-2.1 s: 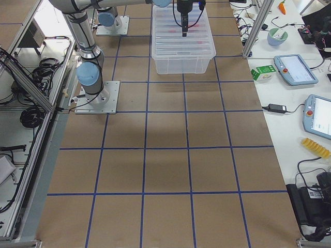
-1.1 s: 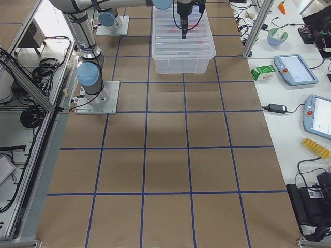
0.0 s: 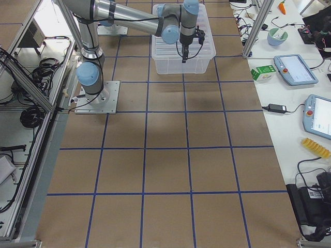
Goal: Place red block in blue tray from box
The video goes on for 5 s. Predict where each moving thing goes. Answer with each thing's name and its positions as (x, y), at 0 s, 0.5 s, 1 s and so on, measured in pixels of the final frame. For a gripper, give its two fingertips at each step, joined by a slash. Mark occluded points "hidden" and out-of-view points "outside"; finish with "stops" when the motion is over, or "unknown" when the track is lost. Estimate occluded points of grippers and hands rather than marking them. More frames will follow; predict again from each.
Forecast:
clear plastic box lid: (183, 30) (183, 34) (184, 40) (184, 44) (184, 47) (184, 50) stops
robot's left gripper: outside outside outside outside outside (175, 0)/(176, 5) (173, 9)/(175, 14) (173, 15)/(175, 21) (171, 21)/(173, 27) (171, 24)/(173, 30) (171, 27)/(174, 33)
robot's right gripper: (183, 53)/(184, 63) (184, 60)/(184, 70) (186, 69)/(186, 80) (186, 76)/(187, 87) (186, 80)/(186, 91) (189, 75)/(189, 86) (187, 46)/(188, 58) (179, 28)/(178, 40) stops

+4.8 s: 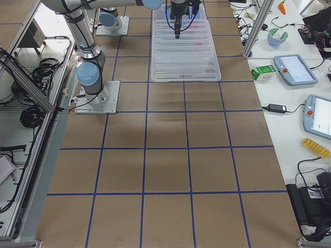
robot's left gripper: (172, 25)/(174, 31) (170, 28)/(173, 34) (172, 29)/(173, 31) (178, 12)/(179, 15) outside outside (182, 8)/(182, 10) (182, 7)/(182, 11) outside outside outside
robot's right gripper: (178, 27)/(177, 39) (179, 28)/(178, 39) (180, 27)/(179, 38) (180, 27)/(179, 38) (180, 27)/(179, 38) (180, 29)/(180, 40) (184, 45)/(185, 56) (183, 73)/(184, 86) (183, 86)/(184, 99) (182, 84)/(181, 96) (182, 75)/(182, 86)

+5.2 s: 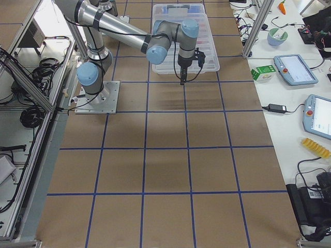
clear plastic box lid: (184, 42) (184, 38) (183, 34) (183, 30) stops
robot's right gripper: (182, 69)/(182, 80) (182, 59)/(182, 69) (187, 51)/(187, 61) (183, 31)/(182, 41) stops

